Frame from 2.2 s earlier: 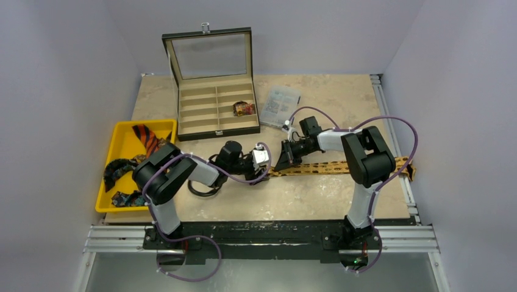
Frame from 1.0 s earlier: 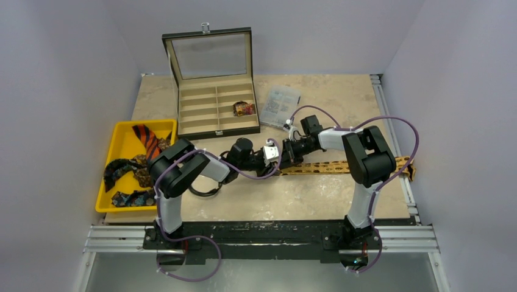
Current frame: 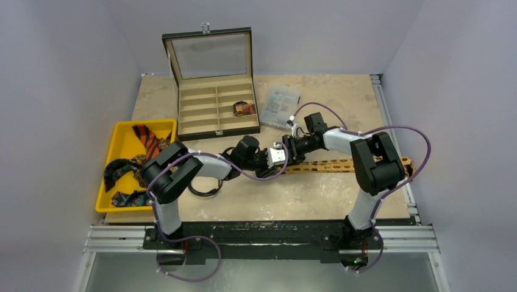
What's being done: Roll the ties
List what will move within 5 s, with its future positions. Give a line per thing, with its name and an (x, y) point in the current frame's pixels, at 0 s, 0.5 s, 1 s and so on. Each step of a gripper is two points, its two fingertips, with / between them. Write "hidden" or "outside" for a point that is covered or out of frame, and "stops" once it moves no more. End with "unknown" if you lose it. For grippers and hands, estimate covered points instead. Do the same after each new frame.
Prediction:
robot's right gripper: (275, 166)/(279, 167) (275, 169)/(275, 169) (280, 169)/(280, 169) (282, 170)/(282, 170) (280, 169)/(280, 169) (277, 168)/(279, 169) (279, 168)/(279, 168) (280, 170)/(280, 170) (280, 170)/(280, 170) (285, 161)/(288, 161) (283, 160)/(286, 160)

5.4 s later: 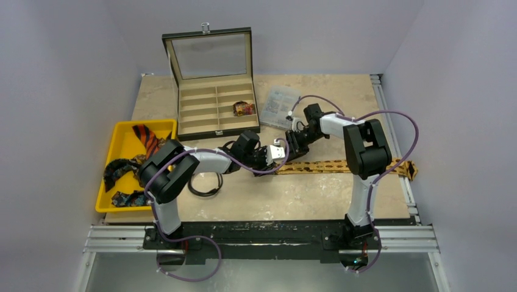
robot's right gripper: (283, 161)/(285, 161) (284, 165)/(285, 165) (285, 169)/(285, 168) (285, 169)/(285, 169) (283, 169)/(284, 169) (298, 157)/(302, 156) (307, 170)/(309, 170) (309, 172)/(311, 172) (309, 172)/(312, 172) (304, 170)/(308, 169) (288, 158)/(292, 159)

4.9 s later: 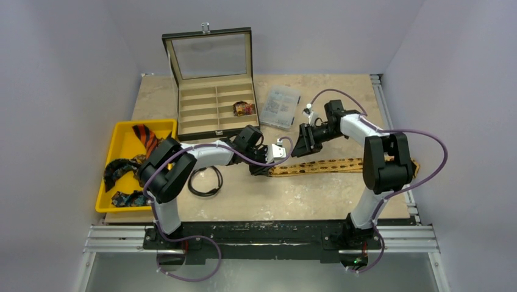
robot's right gripper: (291, 155)/(295, 156) (272, 166)/(276, 167) (267, 167)/(271, 169) (269, 169)/(273, 170) (271, 170)/(271, 170) (276, 172)/(276, 172) (276, 172)/(276, 172) (277, 170)/(280, 171) (276, 168)/(280, 170) (278, 171)/(278, 171) (284, 172)/(284, 172)

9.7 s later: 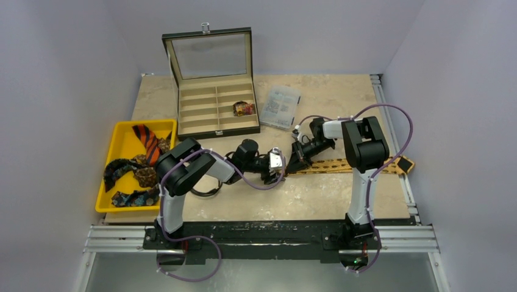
robot's left gripper: (284, 166)/(285, 179) (280, 169)/(280, 175) (277, 168)/(278, 173) (273, 166)/(275, 172) (274, 165)/(275, 171) (274, 164)/(276, 172) (270, 165)/(273, 178) (279, 163)/(282, 172) stops
robot's right gripper: (286, 174)/(286, 174) (285, 170)/(287, 171) (289, 167)/(290, 167) (287, 167)/(289, 168) (277, 163)/(282, 164) (278, 166)/(278, 166) (281, 168)/(281, 168) (281, 168)/(281, 168) (282, 169)/(282, 169) (288, 165)/(291, 165) (283, 162)/(287, 163)

